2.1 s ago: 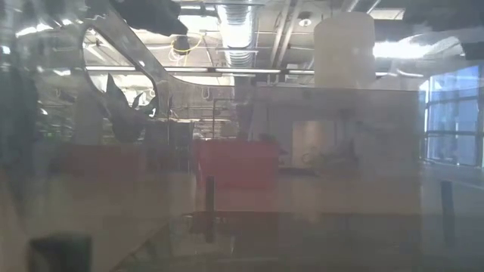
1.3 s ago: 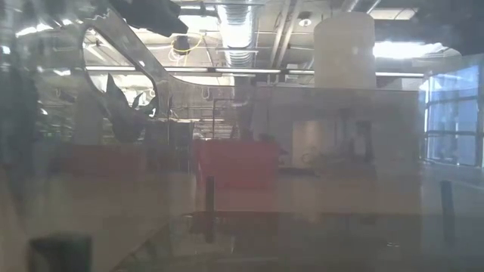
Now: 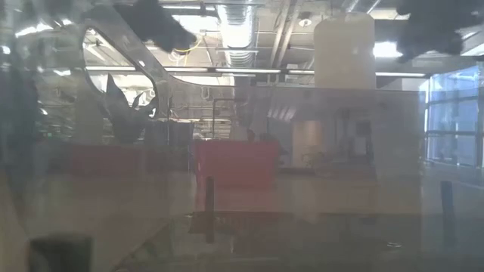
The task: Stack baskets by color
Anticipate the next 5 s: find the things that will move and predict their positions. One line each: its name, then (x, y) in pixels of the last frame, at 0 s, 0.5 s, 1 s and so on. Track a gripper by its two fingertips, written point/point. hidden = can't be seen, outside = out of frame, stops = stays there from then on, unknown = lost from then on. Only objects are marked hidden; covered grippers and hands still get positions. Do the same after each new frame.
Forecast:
red plastic basket: (104, 162) (104, 162) (104, 162) (104, 162) (104, 162) (104, 162) (135, 153) (175, 85) (211, 68) (225, 81) (223, 108)
robot's left gripper: (195, 39)/(195, 39) (172, 99)/(172, 99) (142, 137)/(147, 135) (122, 136)/(133, 138) (119, 147)/(131, 149) (111, 161)/(119, 161) (133, 142)/(133, 142) (180, 63)/(180, 63) (233, 32)/(233, 32) (265, 77)/(265, 77) (250, 102)/(250, 102)
robot's right gripper: (394, 52)/(398, 61) (345, 48)/(344, 58) (332, 60)/(329, 70) (336, 63)/(332, 73) (337, 66)/(333, 75) (339, 68)/(334, 77) (338, 69)/(334, 78) (339, 69)/(334, 78) (351, 74)/(345, 83) (361, 60)/(355, 70) (371, 55)/(363, 66)

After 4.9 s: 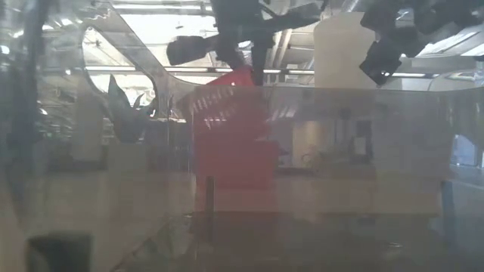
red plastic basket: (224, 107) (219, 110) (225, 126) (229, 138) (229, 138) (233, 137) (236, 142) (239, 151) (239, 155) (240, 157) (240, 159)
robot's left gripper: (258, 101)/(258, 101) (252, 101)/(252, 101) (246, 106)/(256, 104) (252, 100)/(275, 96) (251, 122)/(272, 120) (270, 124)/(271, 124) (267, 123)/(267, 123) (274, 142)/(276, 141) (266, 133)/(295, 129) (252, 50)/(275, 56) (214, 59)/(222, 63)
robot's right gripper: (370, 55)/(362, 66) (372, 54)/(364, 65) (372, 54)/(364, 65) (372, 54)/(364, 65) (372, 54)/(364, 65) (372, 54)/(364, 65) (373, 54)/(364, 65) (376, 52)/(368, 64) (377, 50)/(367, 61) (376, 44)/(370, 58) outside/(475, 34)

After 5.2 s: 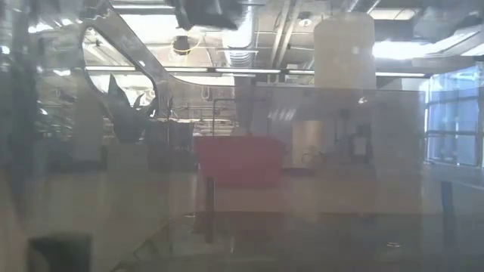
red plastic basket: (239, 165) (239, 165) (239, 165) (239, 165) (239, 165) (239, 165) (239, 165) (239, 165) (239, 165) (239, 165) (254, 165)
red plastic basket: (240, 159) (240, 159) (240, 159) (240, 159) (240, 159) (240, 159) (240, 159) (240, 159) (240, 159) (240, 159) (254, 159)
red plastic basket: hidden hidden hidden hidden hidden hidden hidden (346, 25) (248, 85) (242, 123) (257, 134)
robot's left gripper: (238, 29)/(241, 15) outside (245, 7)/outside (230, 25)/(222, 7) (230, 26)/(220, 10) (229, 26)/(220, 10) (229, 16)/outside (206, 50)/(202, 35) (203, 48)/(206, 39) (199, 42)/(199, 33) (199, 42)/(199, 33)
robot's right gripper: outside outside outside outside outside outside outside outside (274, 80)/(274, 80) (283, 111)/(284, 112) (288, 118)/(292, 120)

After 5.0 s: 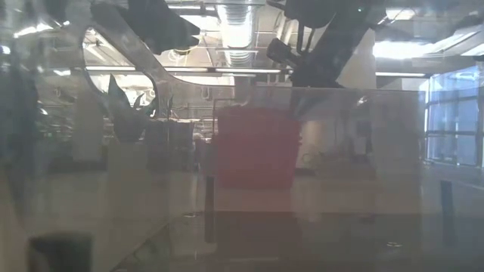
red plastic basket: (257, 134) (256, 153) stops
gray translucent basket: hidden hidden hidden hidden hidden hidden (38, 87) (104, 75) (214, 55) (235, 72) (233, 98)
robot's left gripper: (199, 42)/(199, 33) (198, 44)/(199, 35) (173, 32)/(160, 13) (57, 75)/(10, 44) outside outside outside (49, 42)/(49, 42) (235, 39)/(235, 39) (236, 91)/(236, 91) (238, 93)/(238, 93)
robot's right gripper: (288, 118)/(292, 120) (282, 113)/(298, 124) (299, 31)/(308, 55) outside/(348, 23) (375, 16)/(370, 43) (351, 37)/(350, 56) (355, 42)/(353, 60) (368, 39)/(363, 57) (359, 48)/(358, 60) (351, 68)/(352, 76) (341, 81)/(343, 87)

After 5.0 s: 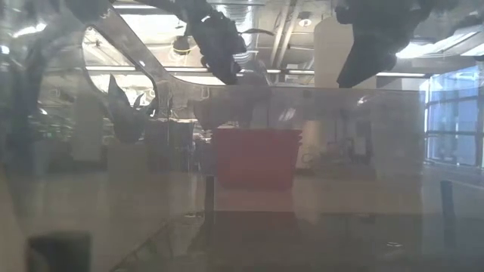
gray translucent basket: (233, 98) (230, 127) (229, 128) (229, 130) (228, 130) (225, 133) (221, 136) (218, 143) (215, 148) stops
gray translucent basket: (236, 156) (233, 156) (231, 156) (229, 156) (229, 156) (226, 156) (221, 156) (218, 156) stops
robot's left gripper: (238, 93)/(238, 93) (236, 113)/(236, 113) (228, 117)/(228, 117) (220, 119)/(220, 119) (224, 118)/(223, 117) (222, 121)/(221, 121) (219, 122)/(219, 122) (222, 131)/(222, 131) (225, 110)/(225, 104) (218, 38)/(214, 28) (160, 3)/outside
robot's right gripper: (341, 81)/(343, 87) (340, 85)/(341, 91) (343, 87)/(343, 93) (345, 87)/(344, 94) (348, 89)/(346, 95) (350, 90)/(348, 96) (354, 91)/(352, 97) (361, 94)/(357, 99) (364, 42)/(356, 56) outside/(365, 35) (384, 70)/(356, 102)

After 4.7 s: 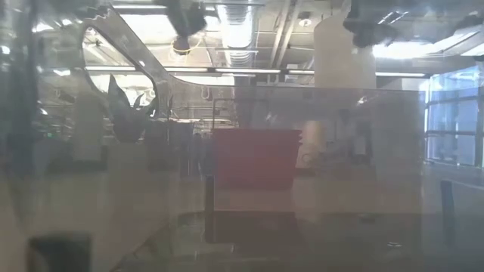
gray translucent basket: (261, 159) (261, 159) (286, 105) (280, 12) (219, 39) (213, 80) (222, 105) (238, 119) (241, 123) (241, 124) (242, 132)
gray translucent basket: (214, 150) (214, 150) (214, 150) (214, 150) (214, 150) (214, 150) (214, 150) (235, 150) (240, 150) stops
gray translucent basket: (214, 156) (214, 156) (214, 156) (214, 156) (214, 156) (214, 156) (214, 156) (235, 156) (240, 156) stops
robot's left gripper: (189, 26)/(183, 17) (141, 10)/(130, 0) (130, 102)/(122, 99) (136, 127)/(131, 127) (140, 125)/(135, 124) (141, 122)/(136, 121) (142, 119)/(136, 118) (146, 119)/(142, 118) (150, 121)/(146, 120) stops
robot's right gripper: outside/(363, 45) (386, 106)/(360, 128) (382, 139)/(380, 140) (295, 5)/(295, 6) (244, 59)/(244, 59) (233, 81)/(233, 81) (241, 103)/(241, 103) (254, 111)/(254, 111) stops

